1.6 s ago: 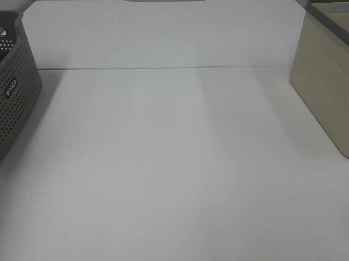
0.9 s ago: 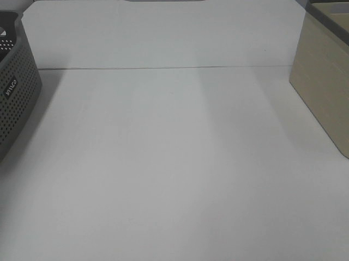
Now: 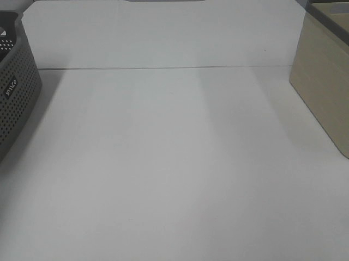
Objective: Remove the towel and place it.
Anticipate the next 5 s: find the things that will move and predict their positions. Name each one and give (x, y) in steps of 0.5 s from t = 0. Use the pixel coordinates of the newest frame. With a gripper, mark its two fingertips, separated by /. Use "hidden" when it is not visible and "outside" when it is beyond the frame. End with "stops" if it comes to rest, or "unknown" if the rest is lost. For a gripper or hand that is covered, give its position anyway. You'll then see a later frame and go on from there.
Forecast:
dark navy towel: hidden hidden hidden (4, 37) (5, 39) (37, 48) (60, 59) (75, 65) (83, 63) (88, 62) (100, 65)
right gripper: outside outside outside outside outside outside outside (252, 82)/(253, 65) (174, 90)/(173, 75) (128, 110)/(124, 97) (141, 107)/(138, 94)

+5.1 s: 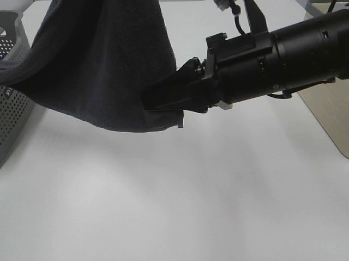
dark navy towel: (104, 65) (100, 63) (109, 54) (167, 40) (232, 63) (207, 61) (167, 47) (169, 44) (171, 42) (173, 40) (176, 40)
right gripper: (145, 106)/(142, 94) (145, 98)/(142, 87) (170, 83)/(165, 74) outside outside outside outside outside outside outside outside

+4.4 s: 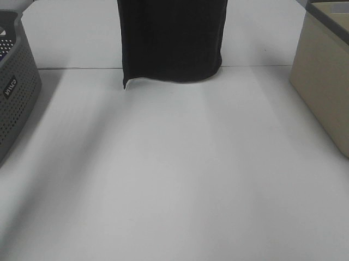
dark navy towel: (172, 40) (176, 40) (179, 41) (182, 42) (185, 45) (194, 47) (190, 44) (187, 45) (182, 51) (176, 59) (177, 106)

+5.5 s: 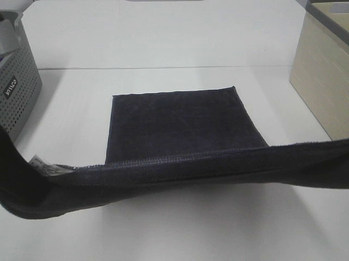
dark navy towel: (180, 155) (182, 183) (185, 186) stops
left gripper: (40, 201)/(51, 186) outside outside outside outside outside outside outside outside outside (97, 210)/(129, 227)

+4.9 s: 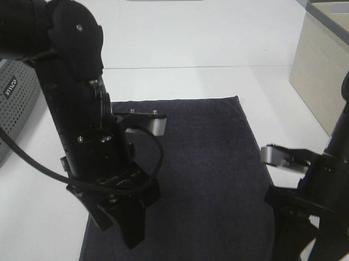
dark navy towel: (184, 186) (184, 186) (184, 186) (184, 186) (184, 186) (184, 186) (184, 186) (184, 186) (184, 186) (183, 184) (182, 168)
left gripper: (105, 229)/(135, 246) (76, 159)/(115, 172) (54, 100)/(100, 107) (80, 104)/(117, 100) (87, 110)/(120, 102) (89, 115)/(120, 107) (96, 115)/(127, 107) (116, 113)/(135, 108) (136, 110)/(141, 107) (135, 103)/(139, 100) (136, 67)/(141, 63)
right gripper: (278, 260)/(315, 260) (270, 171)/(312, 175) (260, 91)/(305, 100) (235, 81)/(270, 88) (229, 87)/(260, 94) (229, 97)/(257, 105) (228, 99)/(255, 107) (224, 105)/(241, 108) (221, 108)/(226, 108) (224, 101)/(228, 100) (224, 64)/(228, 63)

